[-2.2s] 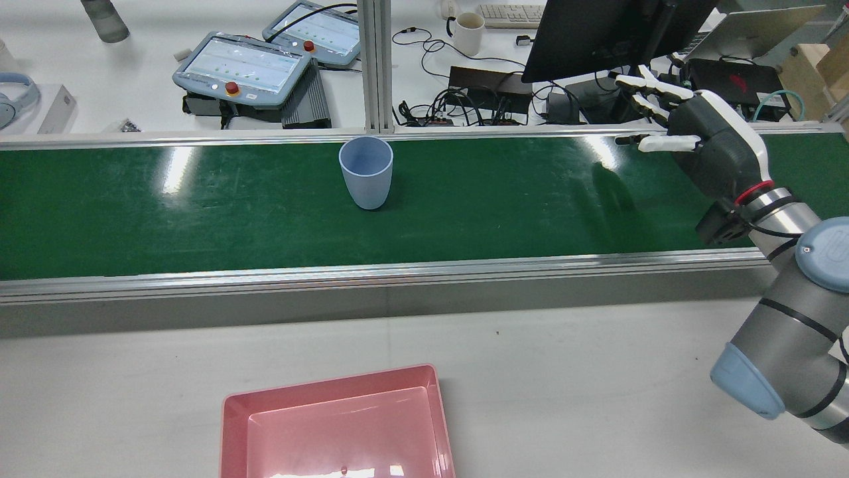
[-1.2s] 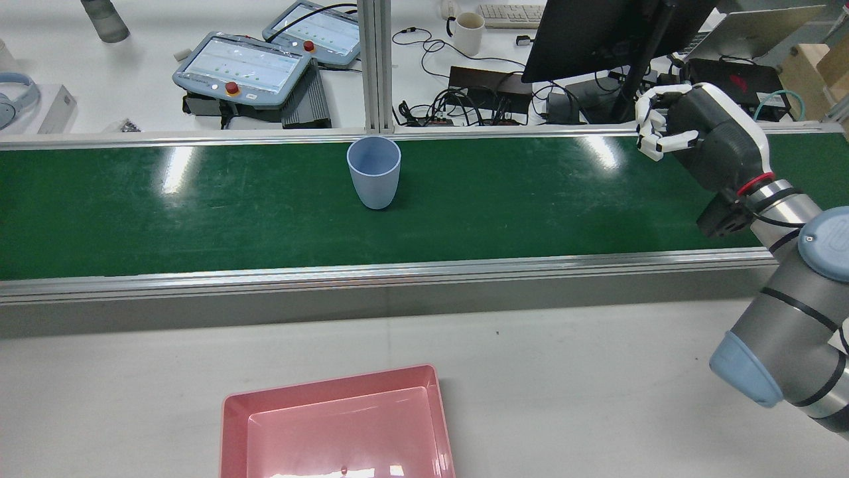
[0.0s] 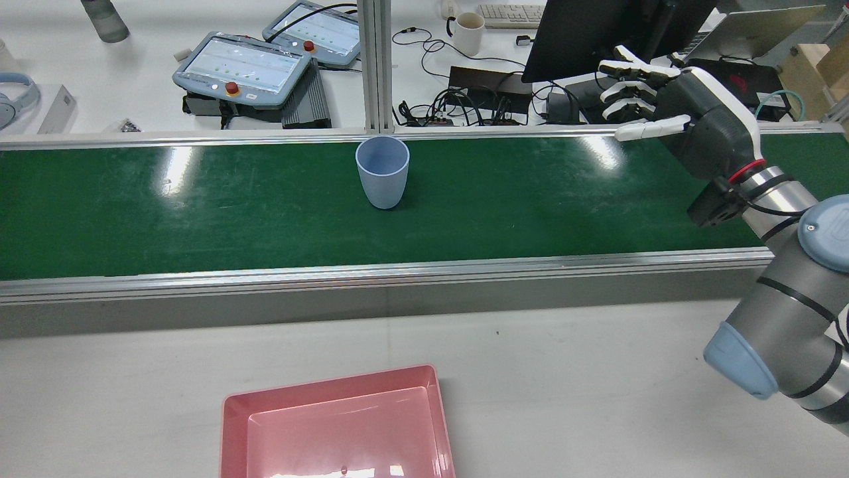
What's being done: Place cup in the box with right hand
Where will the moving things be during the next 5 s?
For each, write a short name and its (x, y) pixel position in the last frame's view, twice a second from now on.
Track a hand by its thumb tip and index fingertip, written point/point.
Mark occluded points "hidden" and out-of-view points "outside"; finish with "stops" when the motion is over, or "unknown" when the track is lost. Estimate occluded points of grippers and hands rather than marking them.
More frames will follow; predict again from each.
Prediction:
light blue plastic cup: (383, 171) (387, 171) (390, 171) (393, 171) (396, 171) (400, 171) (404, 171) (407, 171) (411, 171) (415, 171) (418, 170)
black and white robot hand: (617, 135)/(601, 66) (606, 136)/(587, 69) (595, 136)/(572, 72) (577, 138)/(553, 76) (536, 148)/(517, 84) (500, 162)/(483, 98) (475, 166)/(463, 102) (468, 177)/(458, 114) (466, 182)/(457, 120) stops

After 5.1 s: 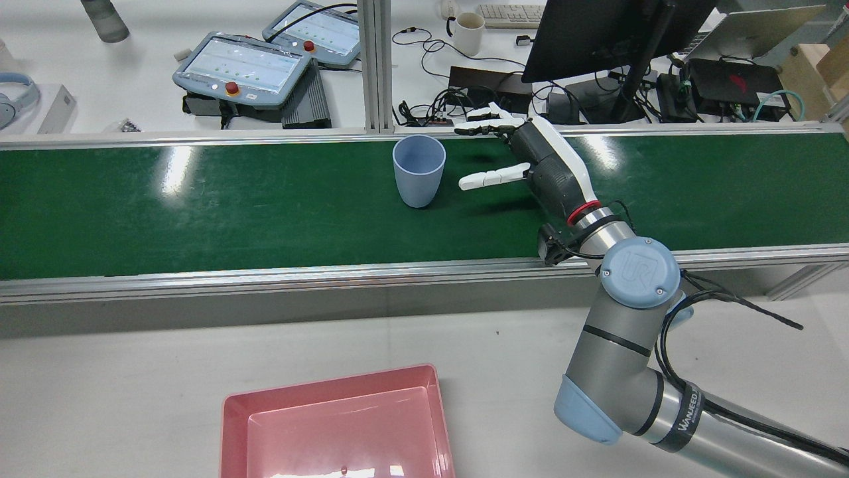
light blue plastic cup: (419, 170) (422, 170) (426, 170) (429, 170) (432, 170) (435, 170) (439, 170) (442, 170) (445, 170) (449, 170) (452, 170)

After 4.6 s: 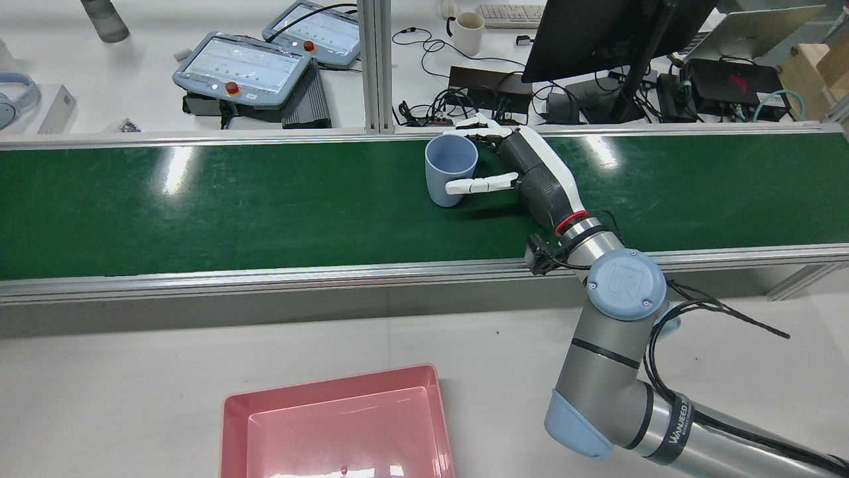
light blue plastic cup: (450, 170) (453, 170) (457, 170) (460, 169) (462, 166) (457, 157) (452, 149) (438, 150) (396, 202) (359, 296) (374, 357)
black and white robot hand: (447, 189)/(443, 133) (447, 188)/(443, 134) (447, 188)/(443, 135) (447, 188)/(442, 136) (445, 187)/(440, 134) (440, 180)/(434, 123) (434, 174)/(428, 113) (421, 180)/(412, 112) (385, 241)/(366, 164) (359, 337)/(325, 262) (376, 399)/(336, 328)

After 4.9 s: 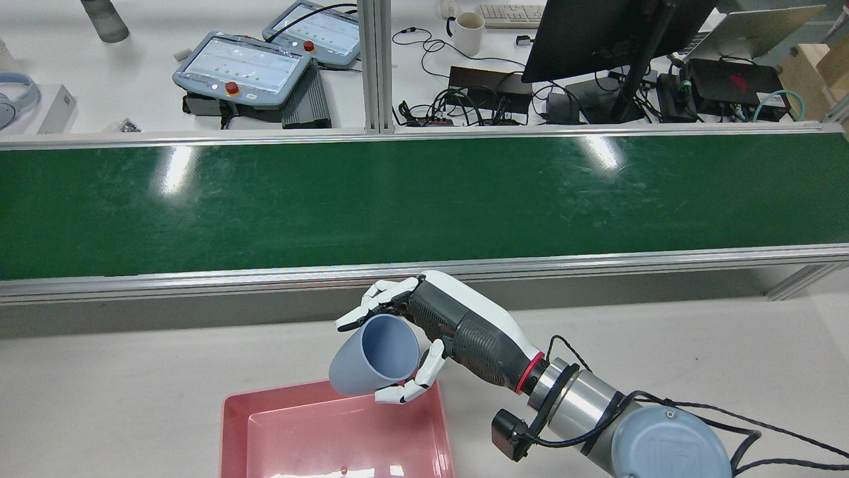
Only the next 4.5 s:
light blue plastic cup: (374, 355) (372, 363) (370, 372) (367, 381) (363, 391) (317, 420) (274, 438) (276, 430) stops
black and white robot hand: (377, 397)/(337, 325) (373, 404)/(334, 335) (369, 412)/(331, 346) (365, 419)/(328, 356) (361, 438)/(324, 360) (357, 445)/(319, 360) (369, 397)/(336, 334) (435, 297)/(411, 256) (532, 206)/(516, 159) (590, 151)/(578, 101)

